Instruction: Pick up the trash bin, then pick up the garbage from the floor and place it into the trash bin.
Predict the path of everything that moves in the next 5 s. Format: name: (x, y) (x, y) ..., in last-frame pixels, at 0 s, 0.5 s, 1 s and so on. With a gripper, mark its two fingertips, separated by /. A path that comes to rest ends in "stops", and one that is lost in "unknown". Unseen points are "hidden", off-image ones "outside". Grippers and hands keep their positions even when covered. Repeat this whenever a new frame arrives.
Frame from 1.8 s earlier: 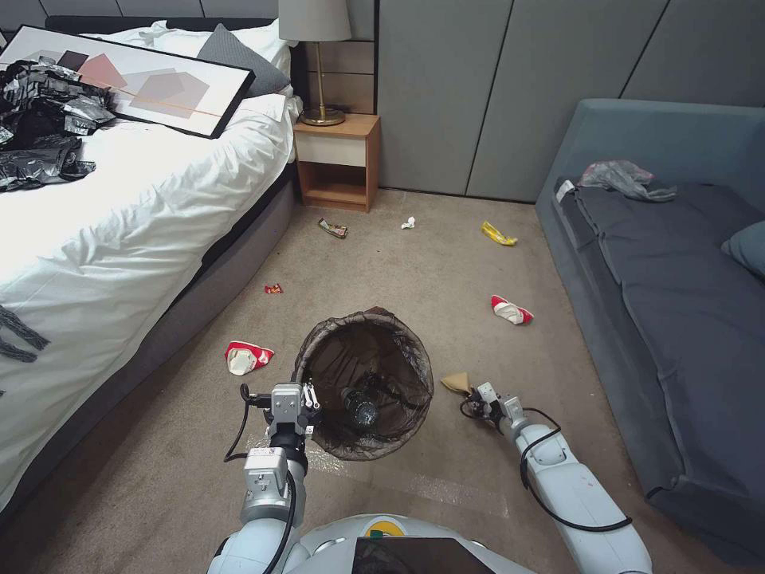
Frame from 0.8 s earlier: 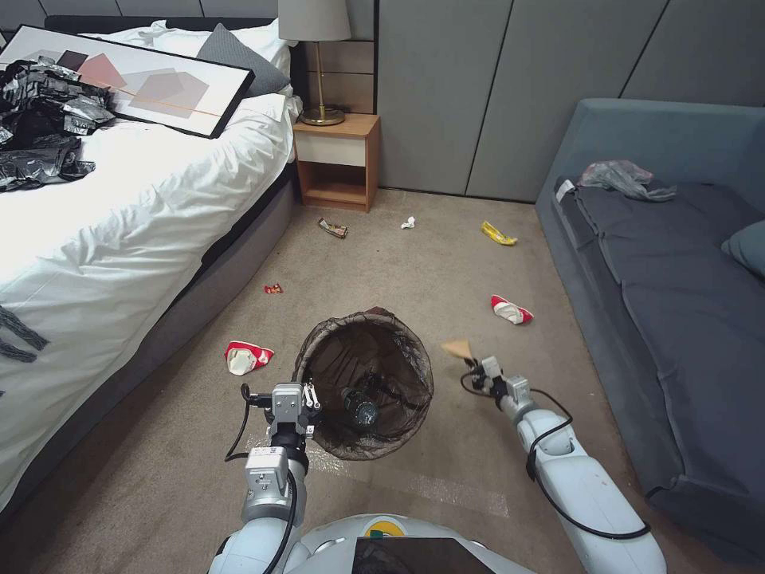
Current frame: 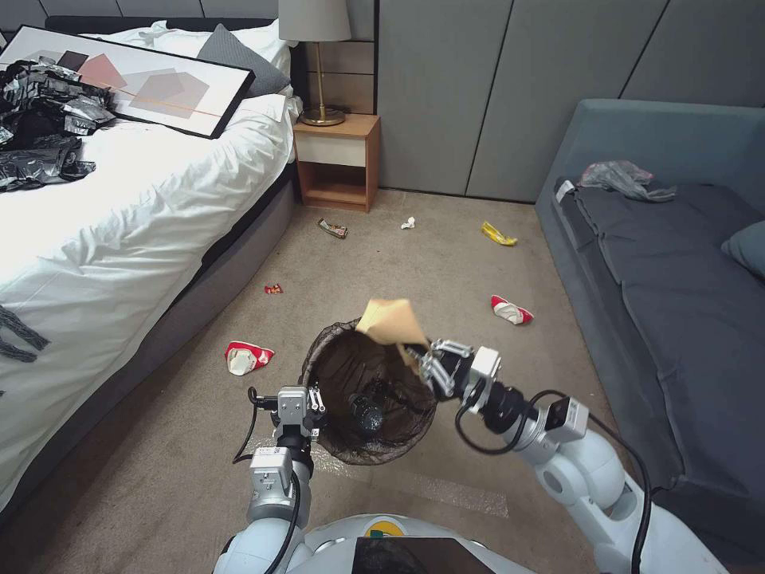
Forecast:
mesh trash bin with dark liner: (369, 390) (371, 390) (372, 389) (372, 388) (368, 384) (363, 377) stops
brown paper piece: (393, 328) (382, 346) (375, 360) (373, 368) (368, 369) (362, 362) stops
crushed red and white paper cup: (512, 311) (512, 311) (512, 311) (512, 311) (512, 311) (512, 311) (512, 311) (512, 311) (516, 325) (524, 344) (537, 371)
robot's right gripper: (398, 334)/(397, 335) (377, 366)/(376, 368) (383, 355)/(367, 377) (394, 348)/(364, 392) (420, 316)/(379, 360) (595, 323)/(526, 320) (584, 359)/(519, 353) (573, 356)/(507, 355) stops

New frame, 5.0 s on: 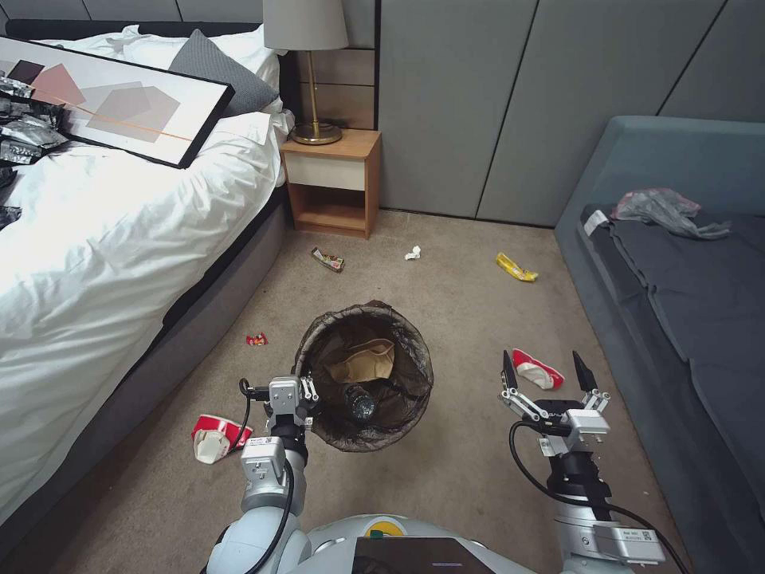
robot's right gripper: (573, 355)/(508, 354) (573, 355)/(508, 354) (574, 355)/(508, 354) (574, 355)/(508, 354) (565, 321)/(505, 328) (575, 289)/(515, 300) (578, 264)/(521, 281) (577, 270)/(528, 290) (557, 300)/(521, 324) (550, 324)/(521, 349) (542, 350)/(517, 375)

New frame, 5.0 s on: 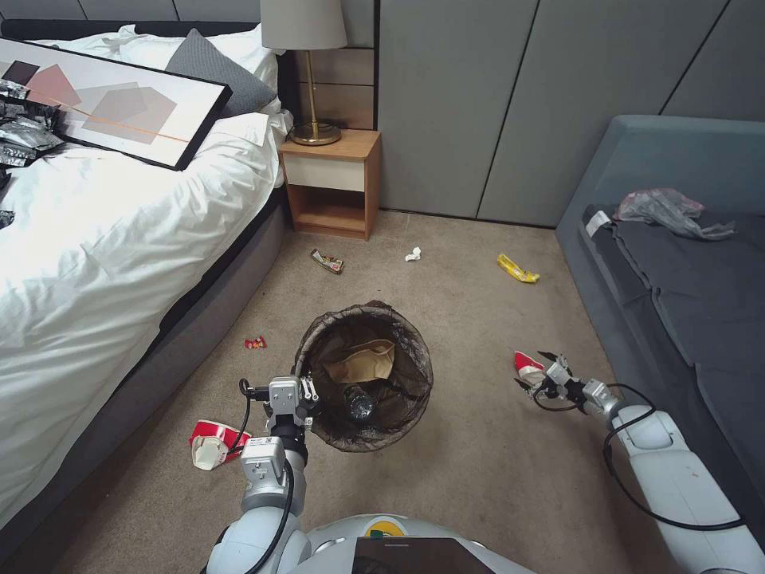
crushed red and white paper cup: (539, 373) (539, 373) (539, 373) (539, 373) (539, 373) (540, 377) (540, 380) (528, 349) (473, 319) (394, 305) (363, 326)
robot's right gripper: (542, 350)/(517, 375) (543, 361)/(520, 385) (562, 364)/(534, 383) (568, 363)/(536, 377) (552, 363)/(526, 371) (542, 371)/(533, 373) (541, 377)/(539, 377) (535, 356)/(533, 357) (493, 289)/(492, 290) (394, 299)/(392, 301) (359, 335)/(357, 337)

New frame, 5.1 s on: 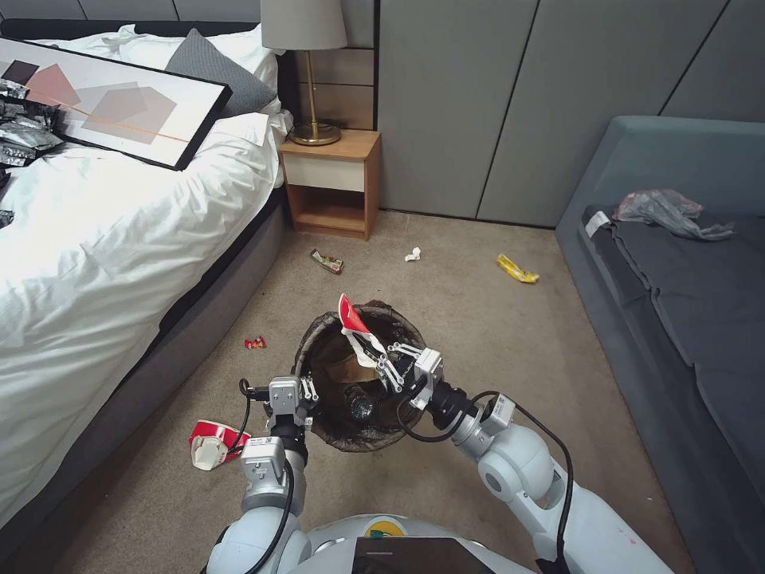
crushed red and white paper cup: (360, 332) (354, 341) (349, 375) (358, 383) (364, 381) stops
robot's right gripper: (360, 335)/(359, 337) (368, 328)/(350, 348) (381, 325)/(346, 367) (398, 321)/(363, 363) (420, 314)/(385, 354) (447, 295)/(405, 331) (580, 332)/(515, 330) (595, 361)/(527, 354) (588, 355)/(521, 350) (591, 348)/(524, 344) (592, 343)/(525, 339)

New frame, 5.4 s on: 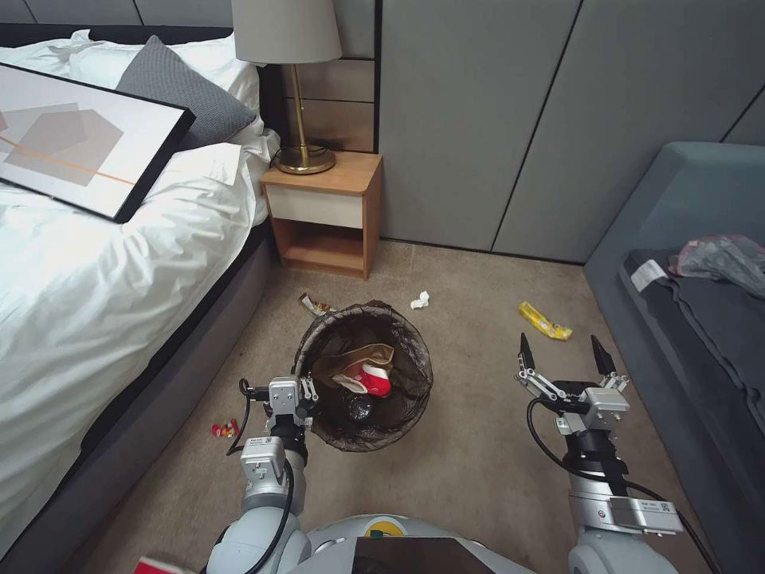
robot's right gripper: (594, 340)/(526, 336) (605, 325)/(535, 323) (608, 299)/(544, 302) (584, 294)/(538, 306) (592, 301)/(552, 316) (583, 315)/(547, 328) (587, 329)/(550, 334) (587, 343)/(550, 342) (582, 343)/(545, 337) (576, 342)/(540, 331) (577, 332)/(544, 316)

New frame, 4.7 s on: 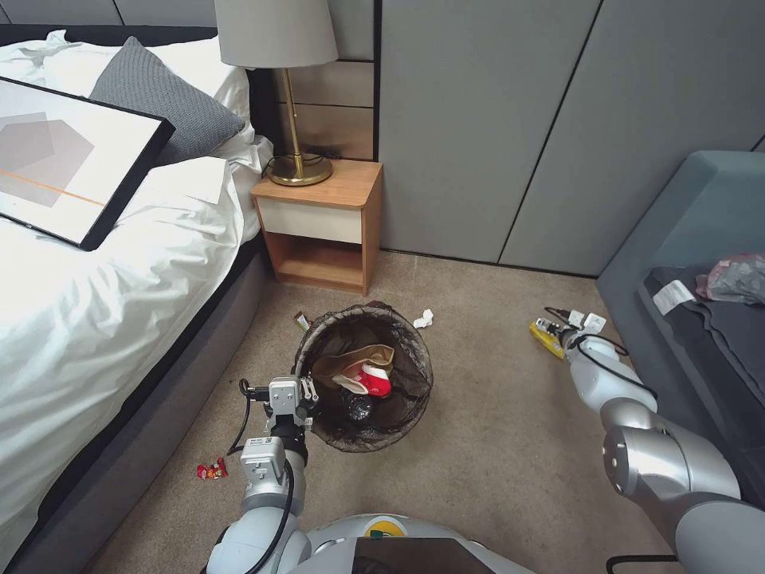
robot's right gripper: (574, 341)/(540, 329) (587, 334)/(554, 316) (593, 343)/(557, 328) (599, 325)/(561, 334) (596, 318)/(560, 330) (570, 318)/(537, 330) (568, 325)/(534, 335) (581, 330)/(545, 337) (567, 336)/(531, 339) (578, 339)/(542, 342) (575, 336)/(538, 337)

